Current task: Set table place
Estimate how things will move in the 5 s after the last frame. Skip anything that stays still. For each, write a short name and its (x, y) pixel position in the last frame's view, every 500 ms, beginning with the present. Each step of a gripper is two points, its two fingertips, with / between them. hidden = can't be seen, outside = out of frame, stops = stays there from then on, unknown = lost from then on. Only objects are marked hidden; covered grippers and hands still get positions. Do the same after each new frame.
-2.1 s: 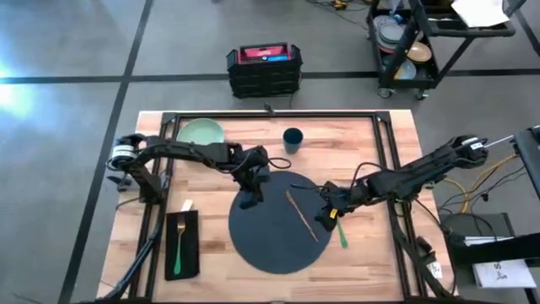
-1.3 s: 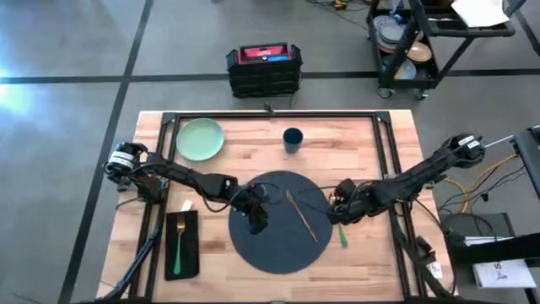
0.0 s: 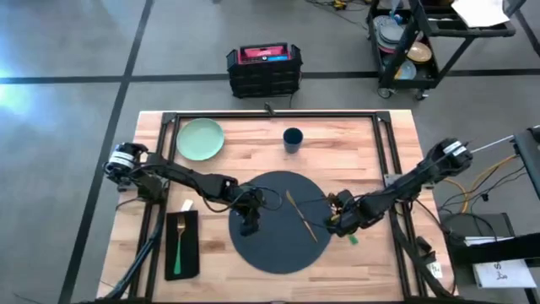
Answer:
gold knife: (301, 215) (301, 215) (300, 215) (300, 215) (301, 216) (302, 218) (303, 220) (304, 223) stops
gold spoon with green handle: (341, 219) (329, 215) (317, 211) (313, 209) (312, 210) (313, 212) (314, 215) (314, 218) (313, 221) stops
right gripper: (339, 221)/(345, 220) (328, 218)/(334, 217) (317, 215)/(322, 213) (313, 214)/(318, 212) (312, 214)/(318, 213) (313, 216)/(319, 214) (314, 218)/(319, 216) (316, 221)/(322, 220) (317, 222)/(324, 224) (311, 218)/(319, 218) (310, 210)/(318, 211)

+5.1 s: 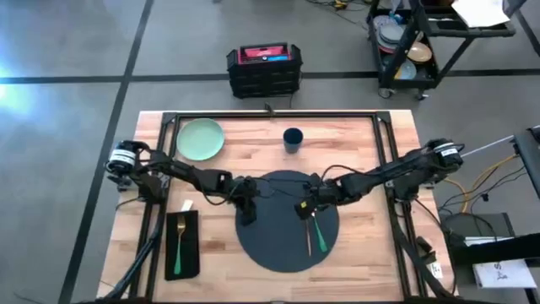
light green plate: (200, 139) (200, 139) (200, 139) (200, 139) (200, 139) (200, 139) (200, 139) (200, 139) (199, 139) (194, 145) (240, 185)
left gripper: (251, 211)/(240, 214) (251, 211)/(240, 214) (251, 211)/(240, 214) (251, 211)/(240, 214) (251, 211)/(240, 214) (250, 196)/(240, 199) (242, 170)/(232, 175) (227, 144)/(217, 151) (219, 147)/(211, 152) (213, 151)/(208, 154) (233, 196)/(228, 198)
right gripper: (310, 209)/(318, 209) (310, 210)/(318, 211) (310, 209)/(319, 210) (311, 209)/(320, 210) (313, 209)/(321, 210) (313, 198)/(322, 200) (321, 188)/(330, 192) (343, 183)/(352, 187) (348, 184)/(358, 189) stops

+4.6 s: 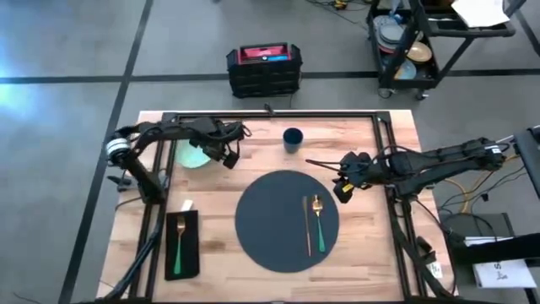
round dark placemat: (287, 221) (288, 222) (302, 228) (308, 232) stops
gold knife: (306, 225) (307, 225) (318, 231) (327, 235) stops
gold spoon with green handle: (319, 222) (320, 223) (329, 228) (338, 234) stops
light green plate: (193, 146) (252, 194) (275, 208) (280, 214) (280, 217) (280, 222) (281, 227) (283, 233) (283, 235) (284, 231) (287, 229)
left gripper: (212, 152)/(208, 155) (238, 207)/(234, 209) (260, 225)/(256, 226) (265, 231)/(261, 231) (264, 225)/(259, 226) (267, 223)/(260, 223) (273, 225)/(266, 224) (279, 226)/(271, 225) (283, 227)/(274, 225) (288, 221)/(278, 222) (297, 218)/(287, 220)
right gripper: (349, 186)/(359, 190) (349, 185)/(359, 189) (349, 185)/(359, 189) (352, 187)/(361, 191) (353, 202)/(363, 207) (355, 214)/(364, 218) (356, 219)/(364, 223) (358, 224)/(365, 227) stops

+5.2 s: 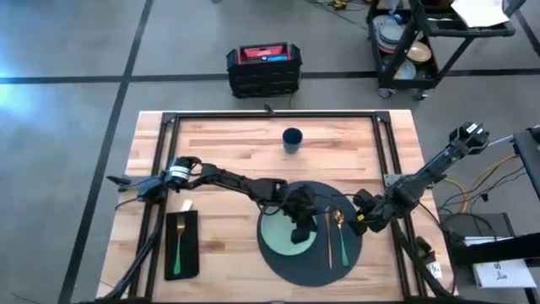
round dark placemat: (310, 234) (309, 234) (304, 234) (295, 233) stops
gold knife: (328, 236) (328, 237) (323, 237) (314, 235) (312, 231) stops
gold spoon with green handle: (341, 236) (341, 236) (336, 236) (327, 233) (324, 227) stops
light green plate: (289, 228) (288, 228) (283, 228) (274, 228) stops
left gripper: (300, 216)/(290, 220) (294, 208)/(284, 211) (289, 202)/(280, 205) (285, 201)/(276, 204) (279, 207)/(270, 211) (273, 215)/(265, 219) (262, 217)/(256, 221) (251, 222)/(246, 226) (244, 227)/(239, 231) stops
right gripper: (359, 225)/(364, 228) (358, 231)/(363, 234) (354, 234)/(359, 237) (345, 230)/(350, 232) (341, 222)/(347, 224) stops

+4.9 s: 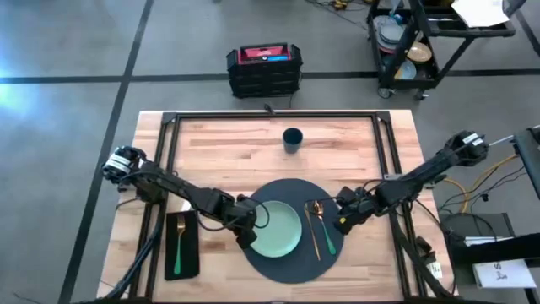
left gripper: (245, 229)/(240, 232) (245, 229)/(240, 232) (246, 229)/(240, 232) (246, 229)/(241, 232) (252, 230)/(247, 233) (248, 229)/(244, 233) (245, 228)/(240, 231) (245, 226)/(240, 229) (244, 224)/(240, 227) (242, 219)/(238, 222) (237, 212)/(232, 216)

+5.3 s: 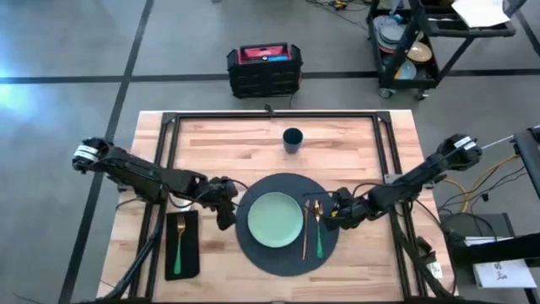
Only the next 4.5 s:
black folded napkin: (182, 245) (182, 245) (182, 245) (182, 245) (182, 245) (191, 240) (206, 230) (214, 225) stops
gold fork with green handle: (179, 244) (179, 244) (179, 244) (179, 244) (179, 244) (188, 239) (203, 229) (211, 224) (215, 225) (216, 225)
left gripper: (231, 209)/(225, 213) (220, 216)/(213, 221) (209, 222)/(200, 229) (198, 228)/(187, 236) (193, 231)/(183, 237) (198, 227)/(189, 233) (212, 217)/(203, 223) (220, 212)/(211, 218) (225, 215)/(216, 220) (225, 214)/(215, 219)
right gripper: (335, 222)/(340, 225) (332, 215)/(338, 218) (329, 208)/(337, 212) (327, 201)/(335, 205) stops

